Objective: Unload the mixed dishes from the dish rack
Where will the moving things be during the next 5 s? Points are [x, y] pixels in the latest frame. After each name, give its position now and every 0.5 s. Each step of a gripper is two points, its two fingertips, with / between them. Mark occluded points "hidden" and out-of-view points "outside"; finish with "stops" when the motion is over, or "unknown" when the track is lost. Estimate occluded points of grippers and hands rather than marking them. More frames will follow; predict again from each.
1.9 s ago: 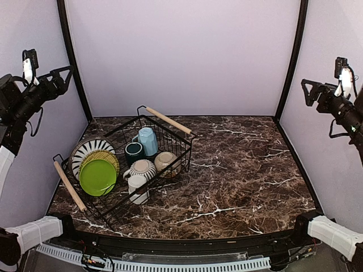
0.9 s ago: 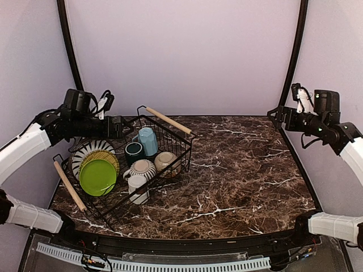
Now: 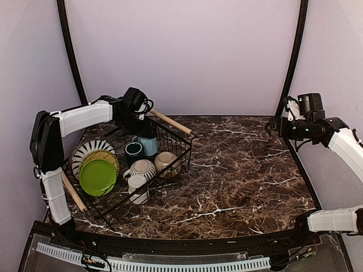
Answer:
light blue mug: [147, 142] [147, 142] [146, 142] [146, 142] [143, 139] [142, 132] [140, 116] [142, 111] [141, 118] [142, 120] [139, 110]
robot's left gripper: [136, 133]/[156, 136] [138, 134]/[157, 137] [139, 133]/[155, 137] [139, 133]/[154, 137] [136, 131]/[152, 135] [134, 120]/[150, 123] [128, 101]/[145, 101] [131, 98]/[146, 94] [129, 106]/[144, 102] [132, 108]/[146, 103] [128, 102]/[140, 95]
robot's right gripper: [265, 127]/[285, 131] [264, 129]/[283, 132] [263, 131]/[283, 133] [262, 131]/[282, 134] [259, 132]/[278, 134] [254, 130]/[272, 133] [236, 110]/[249, 115] [191, 98]/[197, 107] [158, 116]/[164, 127] [148, 118]/[150, 131] [148, 112]/[147, 117]

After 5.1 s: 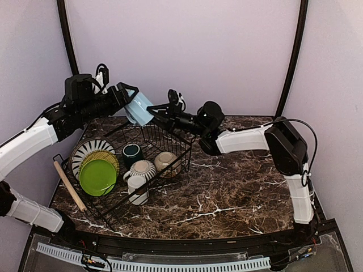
light blue mug: [139, 109] [142, 112] [155, 107] [209, 106] [268, 134] [273, 133] [271, 138] stops
robot's left gripper: [127, 100]/[138, 91] [129, 96]/[131, 94] [118, 103]/[133, 95] [111, 108]/[129, 104] [124, 121]/[142, 118] [127, 125]/[144, 121] [131, 137]/[149, 134] [131, 145]/[149, 144] [128, 163]/[148, 167] [126, 176]/[147, 181] [128, 181]/[146, 185]
robot's right gripper: [147, 110]/[146, 113] [151, 106]/[150, 107] [164, 101]/[163, 102] [209, 106]/[210, 106] [259, 139]/[260, 138] [266, 134]/[267, 134] [263, 138]/[265, 138] [259, 137]/[269, 135] [254, 127]/[271, 124] [244, 129]/[264, 126] [248, 124]/[269, 123]

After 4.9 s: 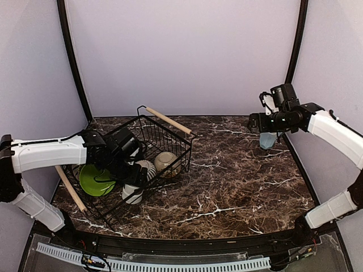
white cup with brown band: [133, 190] [130, 191] [129, 172] [148, 142] [170, 134] [178, 132] [181, 131] [211, 124] [252, 131] [275, 145] [277, 151]
robot's left gripper: [128, 179]/[147, 184] [126, 181]/[143, 186] [123, 158]/[140, 163] [136, 127]/[150, 128] [161, 121]/[169, 118] [172, 124]/[175, 119] [173, 123]/[174, 119] [149, 123]/[155, 119] [137, 128]/[151, 129] [134, 132]/[149, 134] [128, 130]/[143, 133]
robot's right gripper: [247, 126]/[269, 125] [248, 124]/[269, 124] [240, 120]/[258, 121] [221, 125]/[231, 127] [187, 137]/[191, 136] [183, 133]/[181, 133] [182, 131]/[181, 131] [206, 120]/[207, 120] [253, 124]/[255, 124] [269, 146]/[271, 146] [270, 150]/[271, 150]

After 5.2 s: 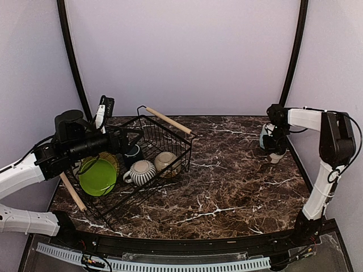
dark green mug: [133, 156] [133, 156] [133, 156] [133, 156] [133, 157] [135, 156] [135, 154] [134, 144] [138, 144] [144, 141] [152, 128]
round striped mug: [141, 172] [141, 172] [141, 172] [141, 172] [141, 173] [138, 175] [137, 175] [135, 177] stops
robot's left gripper: [128, 130]/[143, 133] [129, 133]/[145, 136] [125, 138]/[147, 142] [126, 139]/[147, 147] [124, 147]/[145, 155] [125, 150]/[145, 157] [126, 149]/[146, 156] [122, 134]/[142, 137] [124, 133]/[144, 135] [130, 134]/[148, 131] [144, 129]/[153, 118]
robot's right gripper: [269, 153]/[270, 153] [266, 149]/[274, 149] [256, 144]/[268, 144] [256, 144]/[268, 144] [255, 143]/[268, 144] [253, 144]/[266, 145] [252, 143]/[265, 145] [247, 142]/[259, 144] [218, 133]/[229, 135] [184, 133]/[194, 136] [166, 130]/[172, 136]

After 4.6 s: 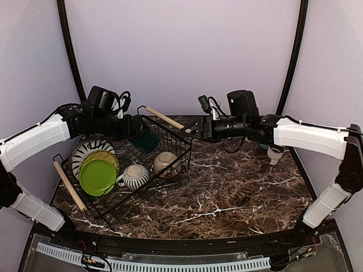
dark green mug: [144, 139] [153, 126] [160, 118] [162, 118] [186, 117] [232, 134] [279, 165] [284, 170] stops
robot's left gripper: [131, 134]/[149, 129] [146, 127]/[154, 115] [153, 122]/[153, 107] [156, 121]/[154, 107] [154, 123]/[154, 109] [140, 119]/[150, 111] [142, 125]/[153, 118] [135, 123]/[146, 117] [132, 126]/[144, 119] [133, 130]/[146, 123] [135, 152]/[151, 150]
robot's right gripper: [181, 133]/[190, 136] [164, 130]/[170, 136] [159, 120]/[161, 123] [159, 117]/[160, 117] [178, 118]/[178, 118] [243, 134]/[245, 134] [270, 162]/[272, 163] [280, 162]/[282, 164] [278, 164]/[279, 166] [276, 159]/[281, 166] [279, 140]/[292, 156]

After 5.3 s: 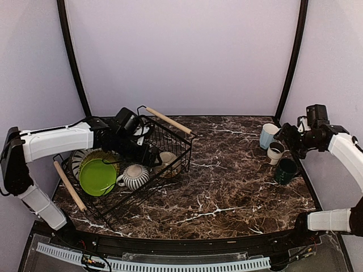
round striped mug: [134, 177] [134, 177] [134, 177] [132, 178] [135, 177] [137, 175] [138, 174] [138, 173] [139, 172] [137, 167] [137, 135]
robot's left gripper: [142, 159]/[160, 163] [150, 157]/[168, 161] [123, 161]/[144, 168] [122, 174]/[143, 178] [123, 177]/[143, 179] [122, 186]/[137, 189] [126, 185]/[137, 187] [131, 185]/[138, 187] [133, 184]/[137, 185] [131, 181]/[135, 182] [131, 154]/[134, 154]
robot's right gripper: [275, 136]/[290, 150] [275, 133]/[291, 143] [271, 134]/[286, 144] [272, 133]/[286, 143] [271, 133]/[285, 143] [270, 135]/[284, 145] [270, 135]/[283, 145] [269, 135]/[283, 146] [268, 135]/[282, 145] [266, 132]/[280, 142] [261, 133]/[276, 142]

